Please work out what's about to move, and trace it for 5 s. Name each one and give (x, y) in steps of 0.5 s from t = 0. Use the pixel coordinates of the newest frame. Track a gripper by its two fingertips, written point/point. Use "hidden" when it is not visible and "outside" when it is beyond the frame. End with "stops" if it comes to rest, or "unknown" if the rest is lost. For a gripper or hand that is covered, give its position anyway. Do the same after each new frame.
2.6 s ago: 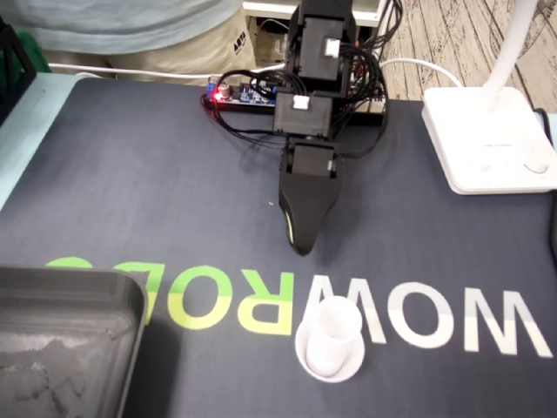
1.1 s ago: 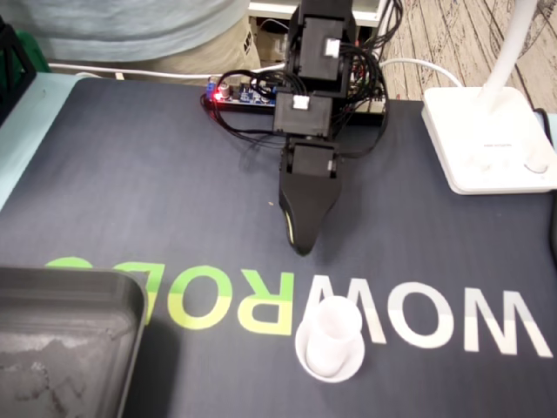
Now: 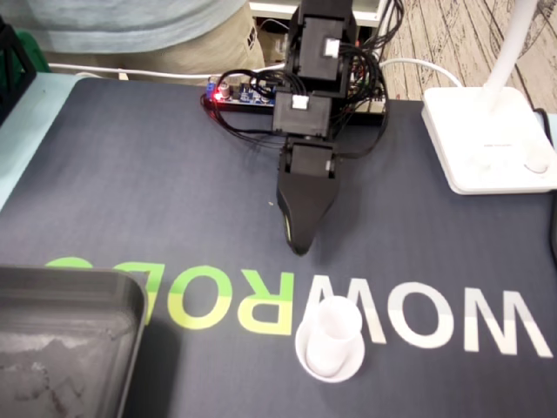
black robot gripper: (297, 252)/(301, 253) (297, 252)/(306, 254) (290, 257)/(341, 250) (284, 269)/(364, 264) (288, 283)/(376, 282) (290, 288)/(382, 286) (289, 297)/(377, 296) (292, 324)/(379, 323) (299, 360)/(386, 358) (304, 388)/(388, 385) (303, 381)/(369, 382)

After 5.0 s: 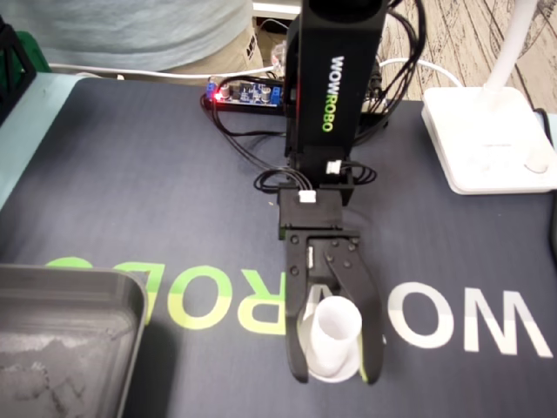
tall white cup: (333, 335) (330, 335) (329, 334) (272, 335) (173, 338) (74, 341) hidden hidden hidden hidden (153, 305)
black robot gripper: (303, 381)/(369, 382) (308, 381)/(360, 383) (314, 379)/(355, 382) (244, 380)/(274, 380) (124, 381)/(137, 378) (4, 383)/(0, 376) outside outside outside outside (111, 343)/(126, 334)

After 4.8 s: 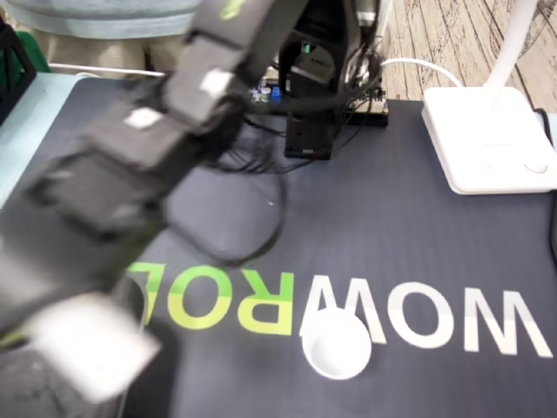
tall white cup: (59, 315) (295, 291) (360, 291) (366, 320) (359, 333) (350, 329) (340, 328) (335, 329) stops
black robot gripper: (4, 347)/(0, 331) (271, 339)/(315, 338) (336, 353)/(381, 356) (343, 380)/(383, 380) (336, 389)/(375, 389) (330, 381)/(390, 378) (339, 343)/(426, 339) (319, 274)/(404, 261) (296, 253)/(333, 244) (295, 254)/(312, 256) (298, 251)/(308, 256)

